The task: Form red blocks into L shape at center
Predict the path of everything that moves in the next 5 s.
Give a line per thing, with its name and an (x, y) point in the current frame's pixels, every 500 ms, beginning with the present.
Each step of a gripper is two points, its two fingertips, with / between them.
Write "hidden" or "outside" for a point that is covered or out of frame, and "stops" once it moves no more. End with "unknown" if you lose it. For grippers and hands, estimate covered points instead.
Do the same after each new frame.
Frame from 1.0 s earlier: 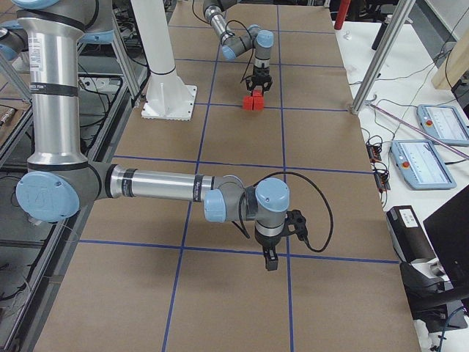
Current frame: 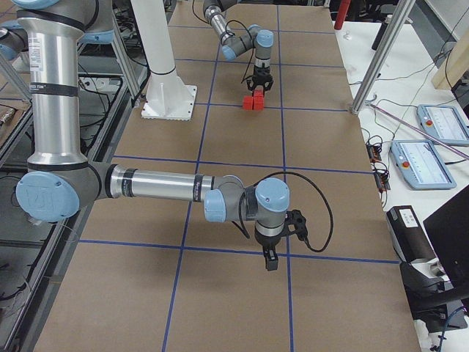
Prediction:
robot's left gripper: (262, 98)/(252, 98) (262, 98)/(252, 98) (265, 97)/(250, 97) (270, 90)/(255, 91) (287, 68)/(273, 72) (289, 34)/(282, 40) (277, 10)/(274, 17) outside/(269, 5) outside/(268, 5) (267, 1)/(265, 6) (267, 1)/(265, 7)
robot's right gripper: (263, 241)/(269, 266) (263, 241)/(269, 266) (263, 241)/(269, 266) (262, 241)/(268, 267) (262, 243)/(268, 268) (260, 246)/(265, 271) stops

